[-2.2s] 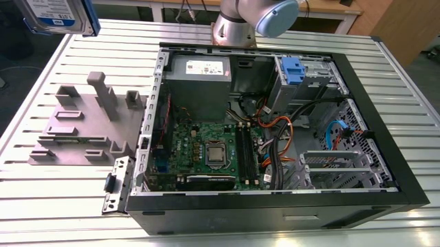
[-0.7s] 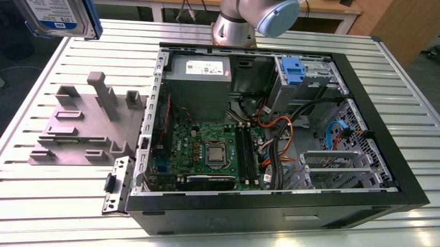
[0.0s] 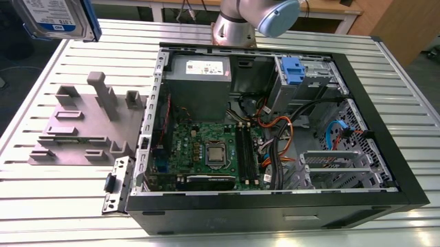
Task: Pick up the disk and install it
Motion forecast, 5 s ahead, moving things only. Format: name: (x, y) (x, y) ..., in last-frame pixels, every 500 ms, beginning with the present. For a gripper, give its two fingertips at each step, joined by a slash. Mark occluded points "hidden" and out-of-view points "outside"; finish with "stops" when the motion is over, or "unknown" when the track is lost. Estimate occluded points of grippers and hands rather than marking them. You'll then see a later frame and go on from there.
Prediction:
hard disk in blue caddy: (56, 10) (57, 10) (61, 11) (65, 12) (68, 13) (70, 14) stops

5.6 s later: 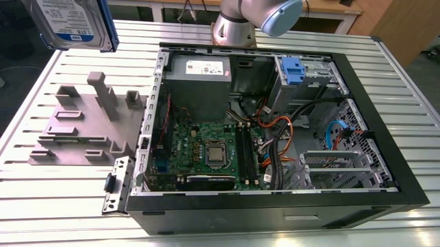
hard disk in blue caddy: (72, 16) (75, 17) (76, 17) (76, 18) (76, 18) (76, 19) (79, 19) (82, 20) (84, 20) (84, 23) (82, 26)

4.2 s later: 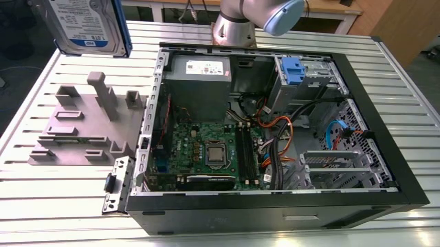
hard disk in blue caddy: (85, 21) (83, 24) (81, 27) (83, 29) (87, 30) (93, 30) (98, 30) (103, 31) (108, 31) (112, 31) (117, 31)

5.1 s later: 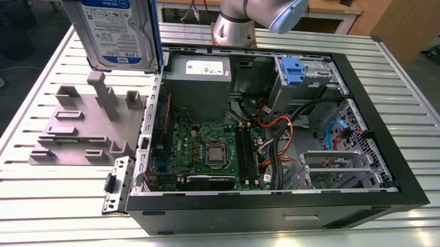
hard disk in blue caddy: (118, 31) (124, 31) (129, 31) (132, 31) (133, 32) (133, 32) (137, 32) (147, 32) (162, 33) (175, 33) (184, 34)
gripper: outside outside outside/(90, 0) outside/(94, 0) outside/(94, 0) outside/(93, 1) outside/(95, 2) outside/(111, 3) outside/(129, 4) outside/(143, 5) outside/(153, 6)

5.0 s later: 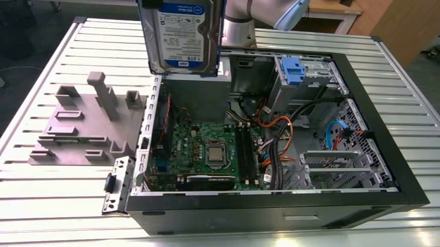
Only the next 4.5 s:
hard disk in blue caddy: (184, 34) (190, 34) (196, 34) (202, 35) (208, 35) (214, 35) (218, 35) (220, 35) (222, 35) (224, 36)
gripper: outside/(153, 6) outside/(160, 7) outside/(167, 7) outside/(172, 8) outside/(180, 8) outside/(190, 9) outside/(192, 10) outside/(192, 10) outside/(192, 10) (198, 0)/(197, 11)

